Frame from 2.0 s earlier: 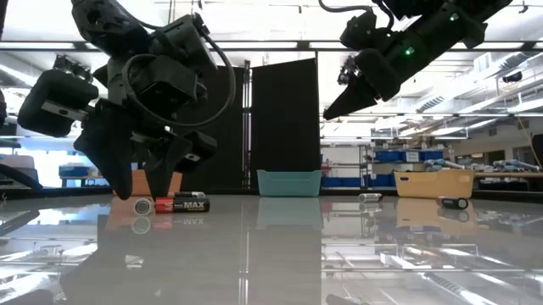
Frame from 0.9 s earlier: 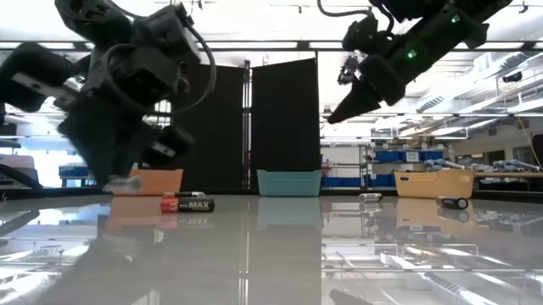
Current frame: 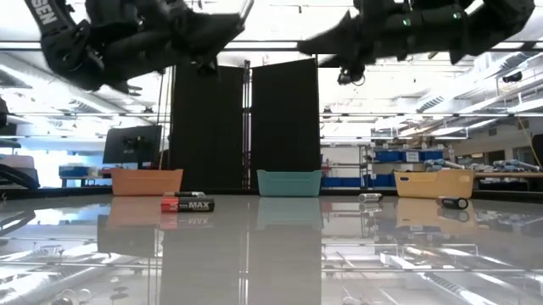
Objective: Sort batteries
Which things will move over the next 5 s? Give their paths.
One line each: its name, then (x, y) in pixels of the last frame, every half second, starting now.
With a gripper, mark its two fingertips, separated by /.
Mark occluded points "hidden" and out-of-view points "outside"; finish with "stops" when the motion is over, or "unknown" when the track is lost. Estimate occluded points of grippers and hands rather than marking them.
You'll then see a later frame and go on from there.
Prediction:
silver battery: (247, 8) (271, 3) (290, 2) (295, 2) (293, 3) (291, 7) (294, 11) (312, 37) (365, 116) (410, 151) (423, 176)
robot's left gripper: (242, 24)/(240, 20) (267, 17)/(267, 14) (289, 13)/(289, 10) (289, 13)/(290, 10) (290, 17)/(290, 12) (293, 29)/(293, 24) (292, 38)/(293, 33) (289, 68)/(290, 66) (268, 72)/(268, 72) (256, 75)/(256, 75) (256, 76)/(256, 76)
robot's right gripper: (300, 51)/(300, 52) outside/(290, 1) outside/(292, 1) outside outside outside outside/(291, 3) (306, 37)/(308, 40) (361, 118)/(364, 118) (401, 155)/(404, 153) (418, 184)/(421, 182)

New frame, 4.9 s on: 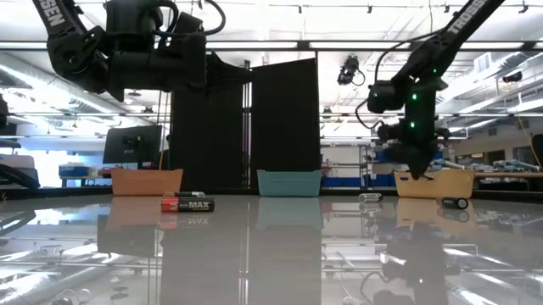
silver battery: (371, 197) (371, 197) (371, 197) (371, 197) (371, 197) (371, 197) (371, 197) (374, 198) (359, 170) (343, 141) (327, 113)
robot's left gripper: (256, 76)/(256, 76) (256, 77)/(256, 77) (256, 82)/(256, 82) (256, 84)/(256, 84) (255, 88)/(255, 88) (254, 101)/(254, 100) (252, 106)/(253, 106) (251, 113)/(251, 113) (250, 118)/(250, 118) stops
robot's right gripper: (416, 180)/(419, 178) (420, 187)/(424, 185) (420, 191)/(425, 188) (419, 168)/(420, 168) (352, 117)/(352, 118) (341, 137)/(341, 138) (364, 181)/(360, 182) (374, 203)/(367, 200) (374, 204)/(371, 203) (324, 154)/(323, 154) (323, 113)/(325, 114)

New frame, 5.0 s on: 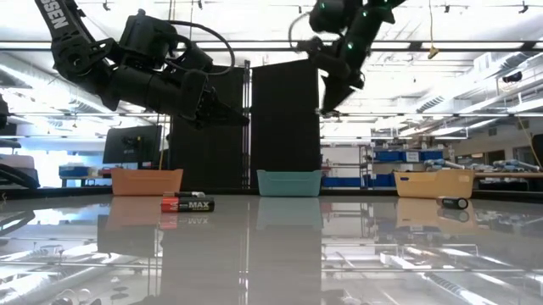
robot's left gripper: (249, 122)/(249, 122) (247, 126)/(247, 126) (247, 126)/(247, 126) (247, 126)/(247, 126) (247, 126)/(247, 126) (247, 126)/(247, 126) (247, 126)/(247, 126) (245, 126)/(245, 125) (213, 124)/(213, 124) (164, 155)/(164, 155) (161, 168)/(162, 167)
robot's right gripper: (323, 113)/(325, 114) (391, 155)/(394, 154) (418, 182)/(421, 181) (416, 193)/(419, 192) (416, 194)/(422, 193) (418, 190)/(425, 188) (407, 156)/(411, 156) (369, 148)/(370, 148) (345, 139)/(345, 139) (321, 167)/(321, 167) (319, 169)/(319, 170)

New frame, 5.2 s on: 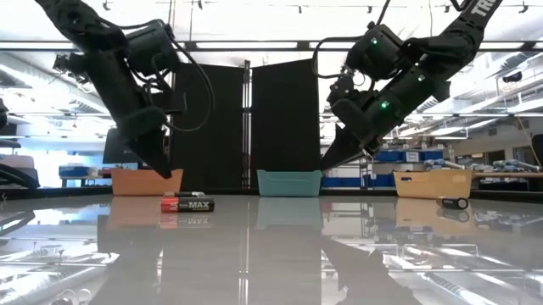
black and copper battery: (179, 196) (179, 196) (179, 196) (180, 196) (169, 179) (172, 138) (143, 163) hidden hidden hidden hidden
robot's left gripper: (166, 175)/(168, 176) (171, 188)/(175, 191) (172, 200)/(175, 202) (169, 205)/(170, 206) (161, 180)/(161, 179) (168, 141)/(170, 142) (136, 163)/(138, 164) (135, 184)/(137, 185) (135, 185)/(138, 186) (143, 180)/(148, 183) (178, 144)/(180, 144)

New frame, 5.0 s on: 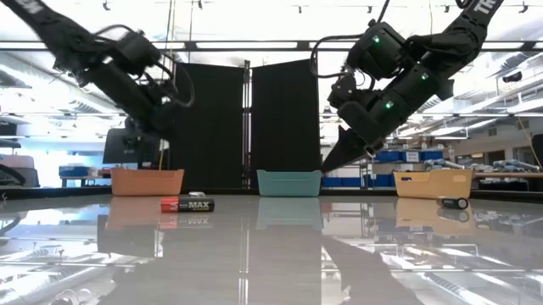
red and black MAX battery: (187, 205) (187, 205) (187, 205) (187, 205) (187, 205) (187, 205) (187, 205) (187, 205) (187, 205) (188, 184) (188, 158)
robot's left gripper: (178, 144)/(180, 144) (188, 103)/(188, 103) (189, 95)/(189, 95) (189, 97)/(189, 97) (189, 96)/(189, 96) (189, 96)/(189, 96) (189, 95)/(189, 95) stops
robot's right gripper: (321, 171)/(322, 172) (291, 125)/(291, 125) (262, 84)/(262, 87) (224, 99)/(224, 109) (219, 144)/(222, 153) (212, 163)/(217, 172) (199, 135)/(205, 144) (186, 92)/(193, 104) (193, 142)/(199, 148) (194, 210)/(199, 209) (195, 215)/(196, 214)

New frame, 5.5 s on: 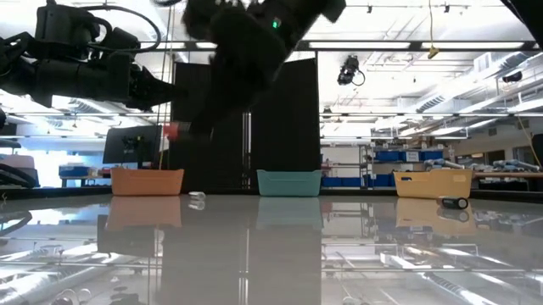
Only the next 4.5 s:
robot's right gripper: (197, 136)/(198, 137) (262, 126)/(263, 126) (292, 149)/(293, 149) (294, 181)/(295, 180) (295, 188)/(295, 187) (296, 184)/(298, 183) (291, 144)/(291, 144) (314, 145)/(314, 145) (416, 151)/(417, 152) (452, 197)/(460, 197)

